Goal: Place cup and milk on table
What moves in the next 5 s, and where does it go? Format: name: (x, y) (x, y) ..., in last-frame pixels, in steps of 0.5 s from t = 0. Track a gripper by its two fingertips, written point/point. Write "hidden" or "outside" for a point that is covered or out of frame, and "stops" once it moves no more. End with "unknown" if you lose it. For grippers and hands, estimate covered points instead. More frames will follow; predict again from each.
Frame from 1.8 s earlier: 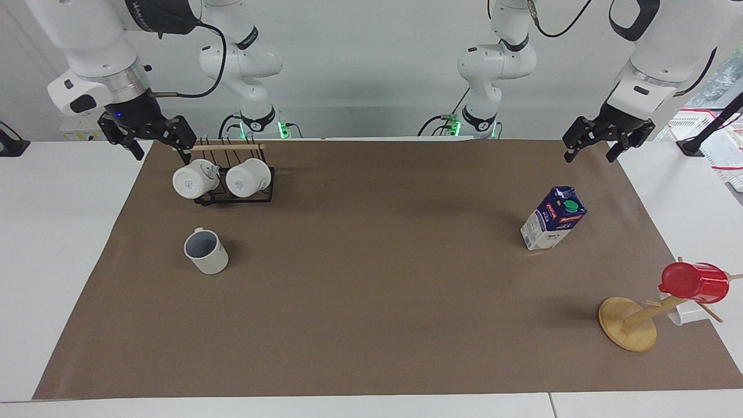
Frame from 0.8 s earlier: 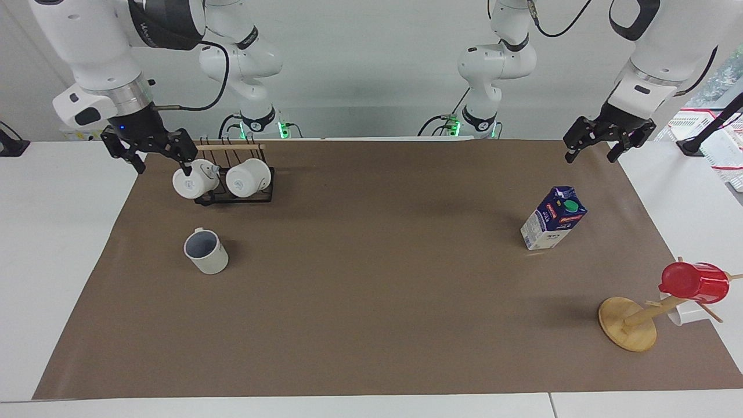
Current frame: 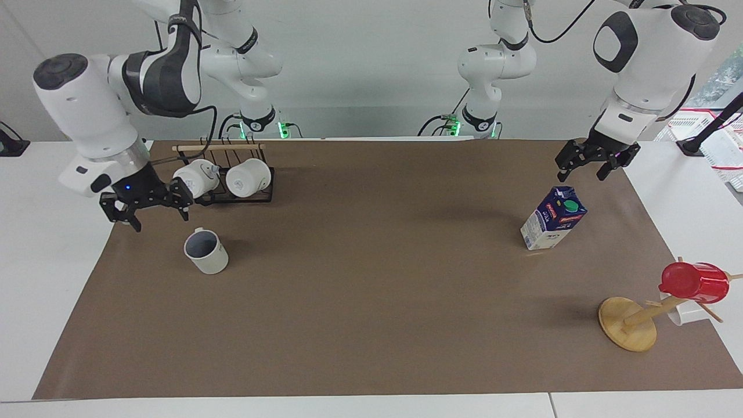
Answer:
white mug with dark interior: (206, 251) (206, 251) (206, 251) (207, 251) (230, 243) (298, 238) (340, 235) (348, 233) stops
blue and white milk carton: (553, 219) (553, 219) (553, 219) (553, 219) (553, 220) (562, 219) (553, 220) (508, 226) (452, 232) (422, 237) (407, 237)
robot's left gripper: (564, 179)/(600, 178) (557, 195)/(591, 192) (555, 206)/(587, 202) (553, 208)/(585, 204) (560, 210)/(575, 208) (568, 209)/(583, 207) (569, 201)/(586, 200) (509, 207)/(525, 205) (449, 218)/(465, 214) (415, 224)/(430, 219) (401, 222)/(417, 218)
robot's right gripper: (140, 228)/(184, 218) (153, 259)/(191, 244) (170, 266)/(203, 250) (190, 264)/(197, 260) (204, 252)/(206, 251) (304, 238)/(305, 238) (325, 239)/(326, 239) (336, 236)/(338, 236) (340, 237)/(342, 237) (336, 237)/(339, 237) (320, 235)/(348, 228)

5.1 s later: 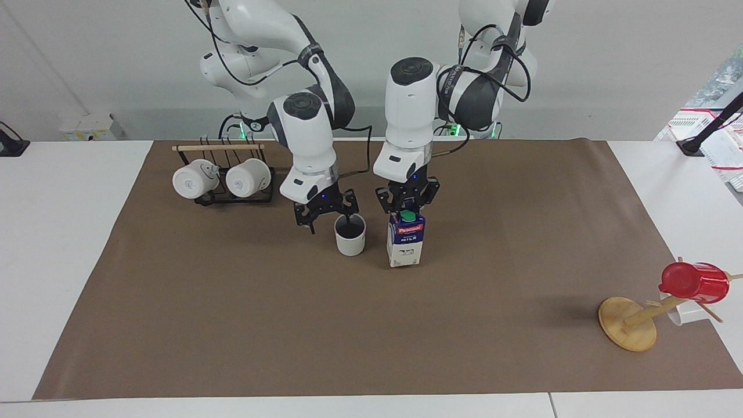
robot's left gripper: (399, 222)/(415, 218) (389, 220)/(404, 217) (387, 221)/(403, 218) (380, 220)/(410, 215) (384, 209)/(419, 202) (458, 199)/(494, 190) (521, 184)/(558, 179) (567, 164)/(605, 160) (577, 157)/(615, 154) (574, 157)/(612, 155) (571, 155)/(611, 154)
robot's right gripper: (315, 232)/(346, 225) (261, 205)/(301, 202) (177, 172)/(218, 177) (146, 154)/(188, 161) (141, 153)/(184, 158) (142, 154)/(185, 158) (142, 154)/(185, 158) (146, 150)/(189, 153) stops

